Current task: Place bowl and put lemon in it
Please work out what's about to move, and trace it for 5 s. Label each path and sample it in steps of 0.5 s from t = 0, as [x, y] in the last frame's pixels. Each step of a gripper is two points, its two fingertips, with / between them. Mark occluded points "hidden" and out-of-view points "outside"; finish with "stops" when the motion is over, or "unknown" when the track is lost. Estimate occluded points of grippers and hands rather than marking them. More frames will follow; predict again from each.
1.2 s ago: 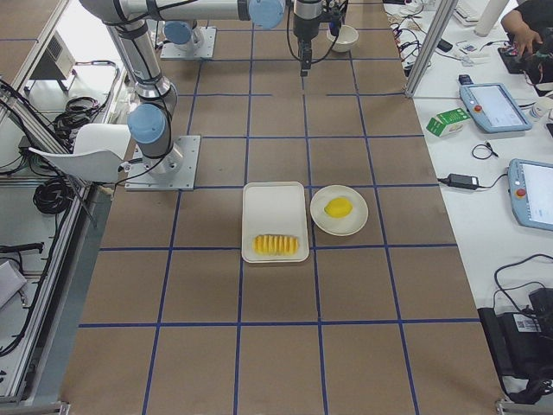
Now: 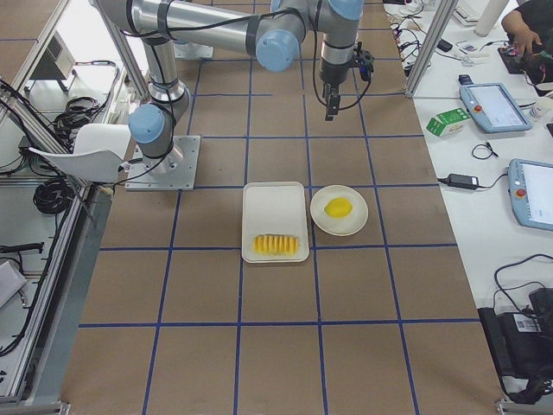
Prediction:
yellow lemon: [339, 207] [339, 207] [339, 207] [339, 206] [339, 202] [339, 197] [333, 150] [329, 111] [329, 88] [327, 76] [326, 68]
small white bowl: hidden hidden [342, 38] [342, 38] [342, 37] [341, 36] hidden hidden [309, 82] stops
left gripper: [329, 120]/[333, 112] [336, 161]/[337, 149] [344, 202]/[341, 186] [347, 219]/[343, 203] [347, 213]/[343, 199] [347, 207]/[343, 194] [339, 159]/[338, 146] [332, 121]/[333, 108] [329, 98]/[331, 85] [327, 85]/[329, 73] [325, 78]/[326, 66]
right gripper: outside outside [339, 30]/[340, 24] [339, 30]/[341, 25] [340, 31]/[341, 26] [340, 31]/[341, 27] outside outside [311, 76]/[311, 71] outside outside

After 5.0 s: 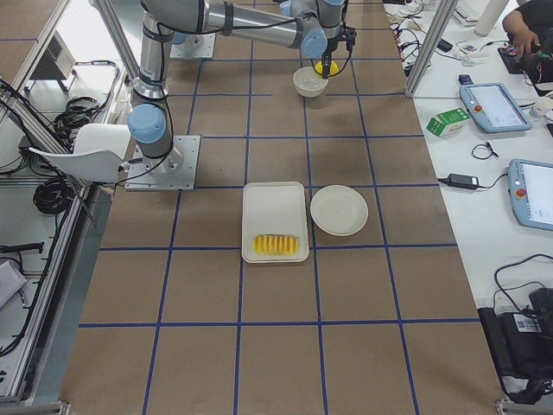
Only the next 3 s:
yellow lemon: [326, 68] [320, 74] [314, 79] stops
left gripper: [325, 78]/[327, 66] [320, 82]/[320, 71] [314, 86]/[314, 75] [314, 88]/[314, 77] [311, 78]/[311, 67] [306, 62]/[307, 54] [303, 65]/[304, 56]

